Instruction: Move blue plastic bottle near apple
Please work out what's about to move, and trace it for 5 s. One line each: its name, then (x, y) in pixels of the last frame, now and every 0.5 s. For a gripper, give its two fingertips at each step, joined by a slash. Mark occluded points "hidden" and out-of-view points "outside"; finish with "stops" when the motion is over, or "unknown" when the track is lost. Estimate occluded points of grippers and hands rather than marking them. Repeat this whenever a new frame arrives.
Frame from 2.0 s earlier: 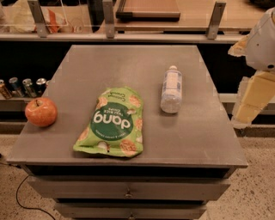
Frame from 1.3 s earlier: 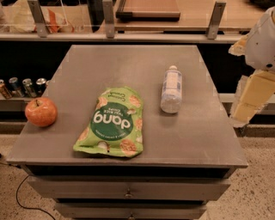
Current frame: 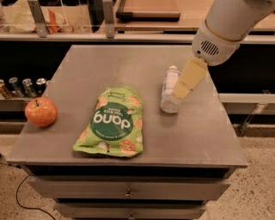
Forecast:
clear plastic bottle with blue label: (172, 90) (172, 90) (172, 90) (172, 90) (172, 90) (172, 90) (172, 90) (174, 87) (174, 82) (169, 76) (165, 71)
robot gripper with yellow fingers: (175, 101)/(201, 56) (164, 96)/(199, 60) (154, 90)/(197, 64) (146, 88)/(197, 70) (142, 91)/(197, 79) (147, 92)/(197, 83) (159, 95)/(187, 87) (162, 92)/(186, 85) (162, 89)/(186, 82) (159, 83)/(182, 75) (157, 77)/(178, 69)

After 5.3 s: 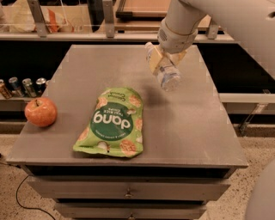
clear plastic bottle with blue label: (162, 67) (145, 64) (138, 62) (125, 52) (110, 43) (93, 46) (89, 48) (79, 49) (65, 52) (53, 59) (47, 67)
robot gripper with yellow fingers: (155, 73)/(175, 65) (138, 74)/(154, 63) (131, 73)/(146, 61) (120, 64)/(132, 52) (108, 56)/(116, 44) (93, 59)/(100, 46) (90, 61)/(95, 48) (82, 62)/(87, 49) (70, 65)/(73, 52) (60, 71)/(62, 58) (56, 78)/(57, 64)

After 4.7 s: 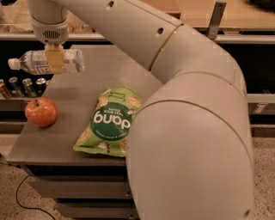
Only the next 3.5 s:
clear plastic bottle with blue label: (49, 61) (47, 69) (46, 75) (49, 79) (50, 81) (53, 83) (55, 85) (61, 85)
robot gripper with yellow fingers: (57, 73)/(58, 60) (55, 80)/(56, 66) (55, 85)/(55, 70) (57, 88)/(57, 74) (59, 90)/(58, 76) (61, 92)/(60, 78) (64, 94)/(62, 79) (66, 95)/(64, 80)

